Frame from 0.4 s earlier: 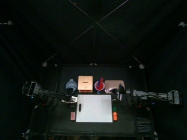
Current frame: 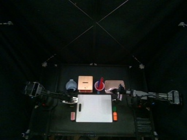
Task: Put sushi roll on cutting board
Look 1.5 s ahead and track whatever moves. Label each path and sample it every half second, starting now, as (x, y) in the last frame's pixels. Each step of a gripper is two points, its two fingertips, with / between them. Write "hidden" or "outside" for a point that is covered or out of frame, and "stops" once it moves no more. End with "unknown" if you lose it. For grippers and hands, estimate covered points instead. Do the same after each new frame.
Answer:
dark sushi roll: (72, 106) (79, 106) (90, 107) (94, 111)
robot's left gripper: (70, 102)/(76, 103) (77, 103)/(82, 103) (90, 105)/(95, 106) (93, 108)/(98, 109)

